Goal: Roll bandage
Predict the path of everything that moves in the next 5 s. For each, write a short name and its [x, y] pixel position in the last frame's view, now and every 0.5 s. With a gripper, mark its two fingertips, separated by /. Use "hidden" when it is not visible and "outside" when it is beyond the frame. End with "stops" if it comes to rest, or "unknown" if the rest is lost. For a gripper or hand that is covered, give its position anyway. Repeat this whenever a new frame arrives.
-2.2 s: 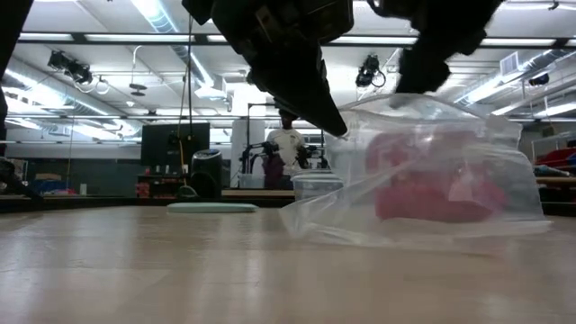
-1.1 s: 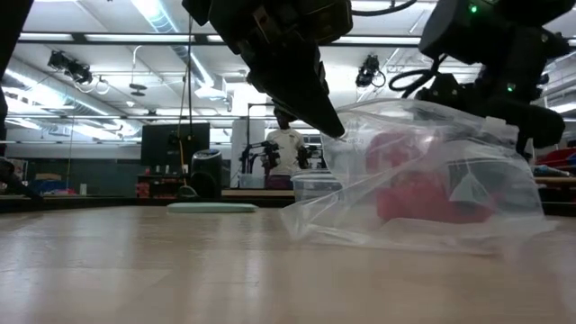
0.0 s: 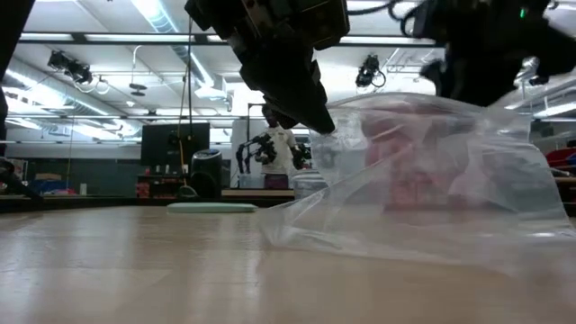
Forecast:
red bandage roll: [430, 137] [428, 112] [428, 109] [431, 100] [434, 86] [434, 81] [446, 90] [438, 104] [438, 109] [416, 94] [395, 80]
clear zip bag: [423, 180] [421, 160] [429, 165] [427, 175] [426, 175] [416, 175] [388, 175] [393, 165] [378, 152] [353, 106] [345, 84]
robot's left gripper: [326, 130]/[326, 130] [331, 121]/[331, 121] [331, 122]/[331, 122] [325, 123]/[325, 123] [325, 124]/[325, 124] [324, 121]/[324, 121] [338, 110]/[338, 110] [352, 98]/[352, 98] [357, 96]/[357, 96] [365, 104]/[365, 104] [366, 101]/[366, 101]
robot's right gripper: [439, 133]/[431, 133] [456, 125]/[441, 123] [457, 123]/[443, 121] [454, 116]/[442, 114] [461, 107]/[447, 104] [457, 101]/[444, 99] [472, 106]/[455, 104] [467, 95]/[448, 96] [466, 120]/[447, 122] [448, 121]/[432, 124] [434, 66]/[408, 79]

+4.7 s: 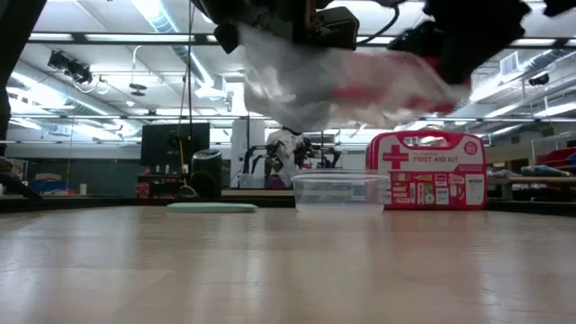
red bandage roll: [400, 86] [392, 76] [402, 88] [416, 81] [452, 56] [475, 32] [468, 95] [465, 120] [442, 108] [439, 83] [463, 36]
clear zip bag: [347, 83] [344, 86] [376, 115] [403, 121] [459, 90] [486, 65] [481, 83] [476, 99] [450, 90] [444, 65] [453, 22]
robot's left gripper: [365, 103]/[365, 103] [371, 97]/[371, 97] [382, 102]/[382, 102] [392, 91]/[392, 91] [416, 51]/[416, 51] [419, 44]/[419, 44] [422, 35]/[422, 35] [408, 63]/[408, 63] [385, 44]/[385, 44] [380, 12]/[380, 12] outside
robot's right gripper: [429, 97]/[410, 103] [423, 85]/[403, 94] [435, 74]/[409, 89] [438, 52]/[413, 71] [456, 10]/[430, 36] outside/[449, 16] outside/[437, 28] outside/[470, 17] outside/[497, 33] [560, 50]/[525, 69] [533, 68]/[505, 102]

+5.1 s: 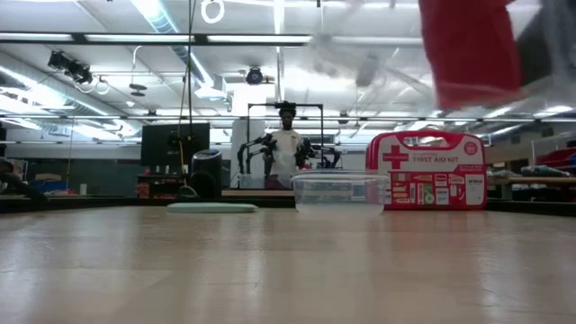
red bandage roll: [468, 27] [486, 82] [423, 153] [423, 155] [423, 155] [427, 155] [411, 157] [393, 156] [383, 148] [384, 149] [388, 152]
clear zip bag: [455, 14] [468, 78] [423, 138] [430, 135] [430, 131] [432, 134] [403, 121] [385, 122] [371, 115] [373, 116] [382, 124]
robot's left gripper: outside [354, 41]/[354, 41] [344, 85]/[344, 85] [342, 88]/[342, 88] [347, 78]/[347, 78] [345, 78]/[345, 78] [313, 48]/[314, 37] [336, 4]/outside [397, 13]/outside [394, 34]/[405, 13] [371, 66]/[380, 54]
robot's right gripper: [505, 69]/[486, 105] [468, 78]/[448, 106] [495, 133]/[473, 145] [538, 74]/[493, 116] [470, 56]/[449, 88] [461, 77]/[460, 79] [456, 73]/[456, 74] [443, 75]/[443, 75] [422, 67]/[422, 67] [413, 67]/[413, 67] [410, 61]/[410, 61]

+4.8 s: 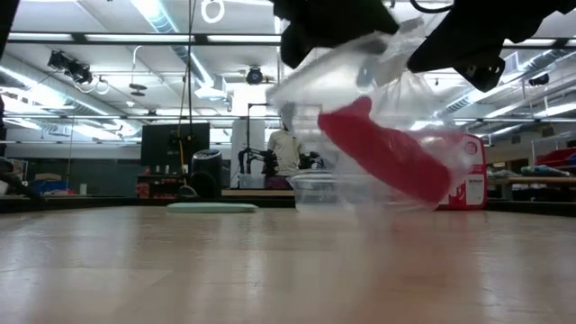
red bandage roll: [387, 153] [389, 151] [382, 159] [383, 157] [380, 152] [387, 156] [385, 156] [386, 156] [399, 163] [419, 144] [409, 150]
clear zip bag: [378, 122] [387, 126] [380, 124] [378, 124] [380, 121] [387, 124] [385, 124] [386, 126] [396, 129] [403, 121] [398, 124]
robot's left gripper: [384, 49]/[394, 31] [376, 60]/[379, 57] [376, 60]/[376, 60] [381, 53]/[381, 53] [382, 25]/[386, 18] [388, 25]/[395, 11] [399, 34]/[407, 21] [404, 24]/[405, 22] [393, 38]/[393, 37] [353, 84]/[353, 84] [340, 71]/[340, 69]
robot's right gripper: [411, 66]/[411, 66] [412, 59]/[412, 59] [412, 44]/[408, 61] [392, 47]/[391, 51] [393, 49]/[392, 49] [392, 48]/[392, 48] [391, 47]/[391, 47] [391, 46]/[391, 46] [391, 47]/[391, 47] [389, 42]/[389, 42] [391, 40]/[391, 40]

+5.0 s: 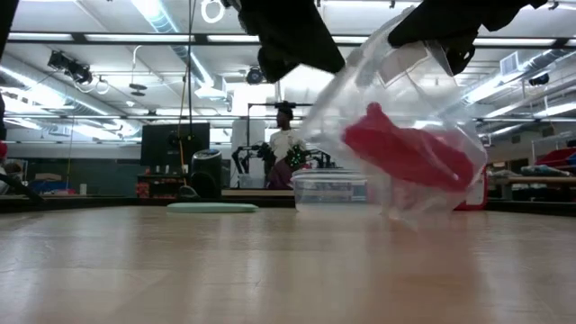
red bandage roll: [409, 150] [387, 154] [391, 152] [392, 152] [392, 154] [392, 155] [392, 154] [399, 159] [397, 164] [367, 151] [337, 138]
clear zip bag: [398, 124] [387, 124] [388, 122] [385, 121] [385, 123] [385, 124] [385, 123] [394, 128] [396, 133] [368, 125] [340, 117]
robot's left gripper: [340, 71]/[340, 69] [339, 67]/[343, 46] [350, 60]/[357, 41] [363, 53]/[364, 48] [356, 60]/[357, 57] [326, 80]/[327, 78] [278, 106]/[277, 103] [277, 113]/[273, 97] [258, 105]/[244, 89] [351, 83]/[354, 65] [315, 112]/[318, 104]
robot's right gripper: [391, 40]/[391, 40] [391, 41]/[391, 41] [391, 41]/[391, 41] [391, 41]/[391, 41] [392, 42]/[392, 42] [392, 43]/[392, 43] [392, 42]/[392, 42] [392, 41]/[392, 41] [415, 83]/[415, 83] [369, 69]/[369, 69] [345, 68]/[345, 68]

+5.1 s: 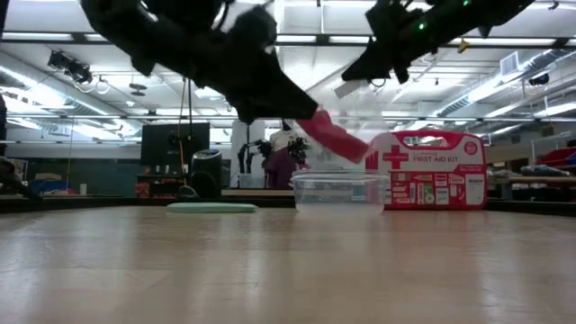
red bandage roll: [331, 136] [334, 158] [333, 174] [332, 180] [335, 182] [335, 184] [333, 185] [351, 191] [354, 191] [362, 192] [384, 195]
clear zip bag: [335, 115] [331, 141] [330, 161] [333, 170] [336, 171] [334, 173] [335, 182] [351, 187] [353, 186] [361, 187] [383, 190]
clear plastic container: [340, 193] [340, 193] [340, 193] [340, 193] [340, 193] [340, 193] [344, 192] [356, 192] [360, 192] [367, 192] [384, 192]
robot's left gripper: [313, 116]/[317, 108] [312, 120]/[318, 110] [301, 96]/[305, 86] [301, 96]/[306, 88] [296, 104]/[302, 97] stops
robot's right gripper: [343, 76]/[343, 76] [336, 113]/[336, 113] [344, 123]/[344, 123] [353, 164]/[353, 164] [353, 128]/[359, 128] [340, 137]/[343, 139] [332, 175]/[336, 173] [356, 189]/[358, 191] [338, 154]/[340, 155] [329, 179]/[332, 179] [349, 193]/[351, 192]

